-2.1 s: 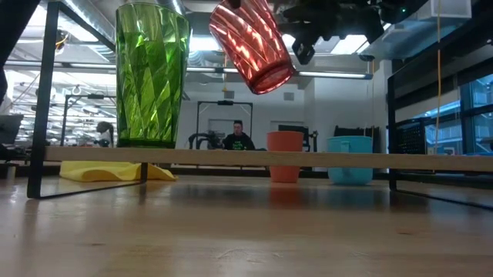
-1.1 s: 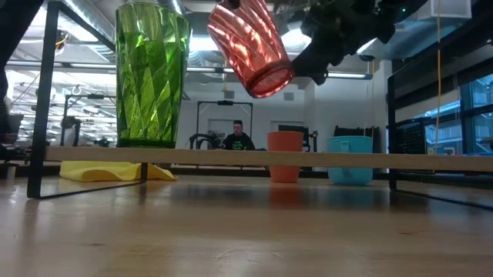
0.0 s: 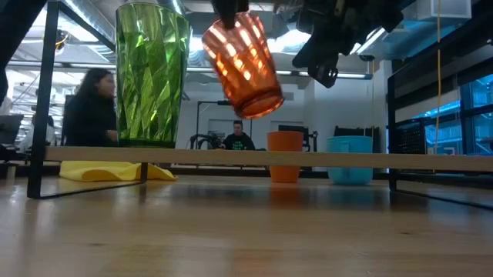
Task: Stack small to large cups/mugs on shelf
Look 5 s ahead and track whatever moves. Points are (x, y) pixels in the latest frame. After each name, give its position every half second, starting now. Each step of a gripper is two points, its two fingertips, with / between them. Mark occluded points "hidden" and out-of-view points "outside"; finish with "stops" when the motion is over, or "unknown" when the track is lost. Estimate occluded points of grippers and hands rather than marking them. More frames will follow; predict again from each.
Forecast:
red translucent tumbler: (243, 65) (233, 75) (236, 75) (242, 74) (246, 76) (245, 78) (242, 85) (245, 82) (240, 82) (233, 83) (228, 85)
robot's left gripper: (227, 26)/(227, 26) (212, 34)/(212, 33) (219, 30)/(218, 29) (224, 28)/(224, 27) (228, 33)/(227, 32) (228, 30)/(227, 28) (232, 30)/(231, 23) (238, 29)/(237, 22) (239, 28)/(239, 21) (239, 30)/(238, 24) (226, 23)/(226, 21)
robot's right gripper: (295, 64)/(295, 64) (301, 55)/(301, 55) (279, 68)/(279, 68) (277, 80)/(277, 80) (287, 75)/(287, 75) (287, 76)/(287, 76) (290, 73)/(290, 74) (301, 76)/(301, 78) (288, 51)/(288, 54) (272, 67)/(273, 70) (279, 71)/(280, 72)

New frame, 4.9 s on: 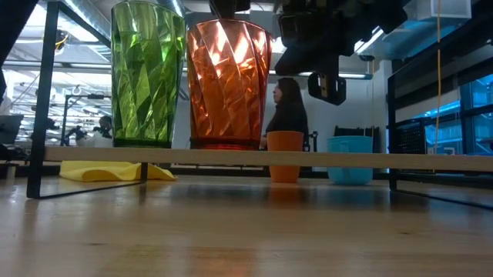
red translucent tumbler: (228, 85) (228, 85) (228, 85) (227, 87) (228, 94) stops
robot's left gripper: (225, 21)/(223, 15) (231, 37)/(231, 37) (219, 69)/(219, 69) (236, 81)/(236, 81) (231, 73)/(231, 73) outside outside outside outside outside outside
robot's right gripper: (279, 71)/(280, 72) (281, 69)/(281, 72) (283, 70)/(283, 71) (283, 71)/(283, 72) (284, 70)/(284, 72) (276, 17)/(276, 19) (301, 62)/(303, 73) (282, 60)/(283, 67) (288, 116)/(289, 120) (286, 128)/(286, 130) (286, 143)/(286, 145)

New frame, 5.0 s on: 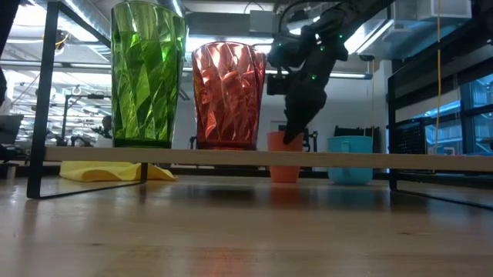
orange plastic cup: (285, 156) (290, 155) (290, 136) (306, 100) (315, 86) (323, 82) (314, 92) (314, 101) (310, 99) (303, 102) (303, 102)
robot's right gripper: (286, 143)/(286, 145) (289, 145)/(289, 145) (292, 126)/(292, 126) (311, 87)/(311, 87) (323, 59)/(323, 60) (334, 53)/(333, 53) (326, 61)/(324, 63) (326, 77)/(324, 79) (323, 70)/(319, 75) (311, 61)/(306, 69) (304, 21)/(301, 28)

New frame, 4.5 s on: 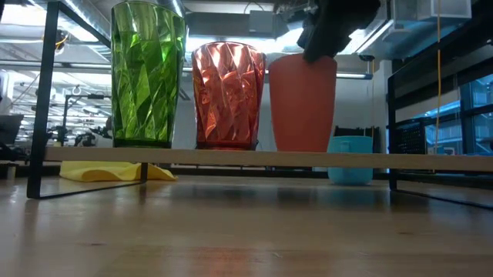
robot's right gripper: (311, 61)/(306, 69) (304, 21)/(301, 28) (318, 27)/(318, 34) outside/(301, 5) (335, 65)/(336, 71) (349, 95)/(349, 100) (346, 100)/(347, 104) (359, 126)/(360, 132) (353, 136)/(353, 141) (357, 134)/(355, 139) (373, 153)/(370, 157)

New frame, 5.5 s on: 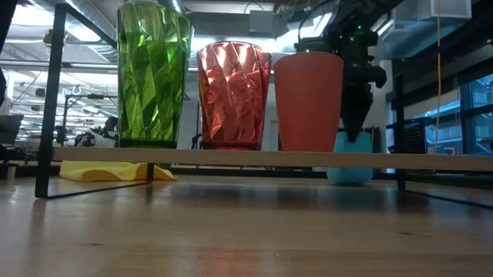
blue plastic mug: (350, 158) (348, 128) (368, 113) (388, 98) (414, 92) (405, 96) (407, 95) (414, 108) (411, 109) (399, 106) (396, 108)
robot's right gripper: (353, 142)/(353, 142) (356, 110)/(356, 110) (378, 60)/(378, 60) (410, 67)/(409, 67) (440, 54)/(439, 55) (434, 66)/(432, 66) (440, 64)/(436, 65) (447, 78)/(440, 81) (447, 79)/(439, 82) (428, 67)/(420, 69) (431, 66)/(424, 69)

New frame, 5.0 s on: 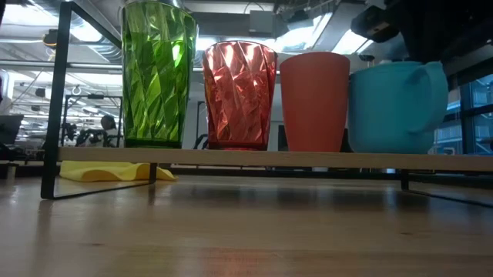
robot's left gripper: outside outside outside outside outside outside (116, 3)/outside (125, 62)/(119, 52) (121, 58)/(115, 48) stops
robot's right gripper: (431, 66)/(424, 69) outside outside outside outside outside outside outside outside outside outside

